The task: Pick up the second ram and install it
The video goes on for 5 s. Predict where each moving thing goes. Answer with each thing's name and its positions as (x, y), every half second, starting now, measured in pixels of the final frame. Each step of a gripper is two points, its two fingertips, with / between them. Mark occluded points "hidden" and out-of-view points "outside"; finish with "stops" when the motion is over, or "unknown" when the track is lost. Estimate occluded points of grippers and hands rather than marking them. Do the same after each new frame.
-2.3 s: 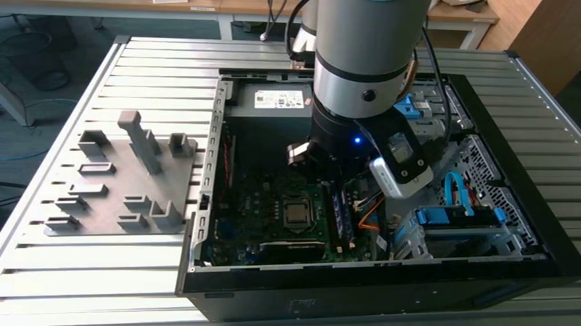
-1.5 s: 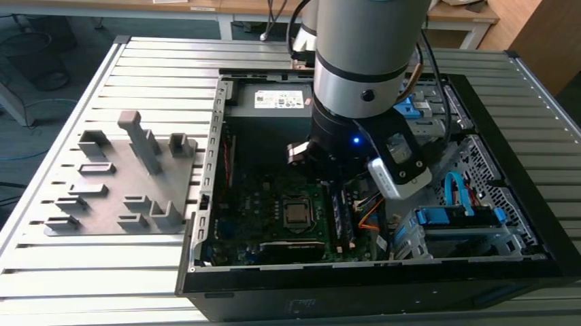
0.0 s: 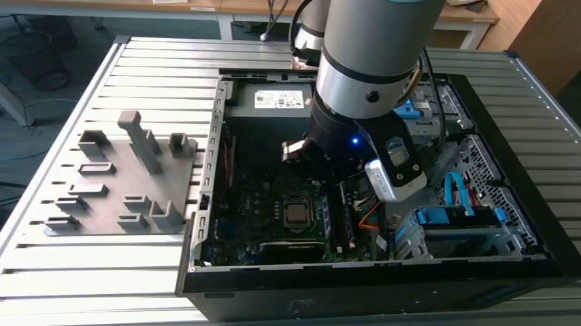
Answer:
blue RAM stick: (325, 186) (329, 185) (334, 185) (338, 185) (341, 186) (343, 186) stops
gripper: (325, 190)/(323, 190) (330, 190)/(328, 190) (336, 189)/(334, 189) (341, 189)/(338, 189) (344, 190)/(341, 190) (347, 191)/(344, 191) (349, 192)/(346, 192) stops

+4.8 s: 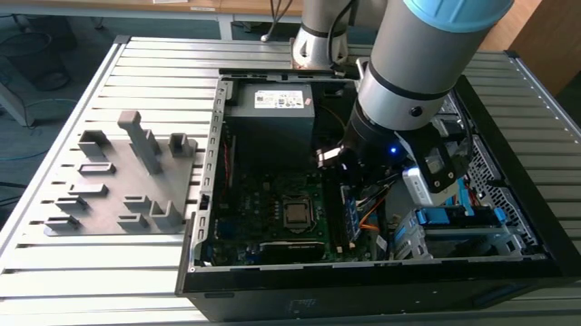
blue RAM stick: (347, 187) (347, 188) (346, 188) (346, 189) (346, 189) (345, 189) (344, 189) (342, 190) (339, 192) (336, 193) (335, 195)
gripper: (352, 194)/(350, 194) (352, 195)/(350, 195) (352, 196)/(349, 196) (352, 196)/(349, 196) (351, 197)/(349, 197) (350, 197)/(348, 197) (347, 196)/(345, 196) (343, 196)/(341, 196) (339, 199)/(337, 199) (336, 199)/(333, 199) (335, 202)/(333, 202)

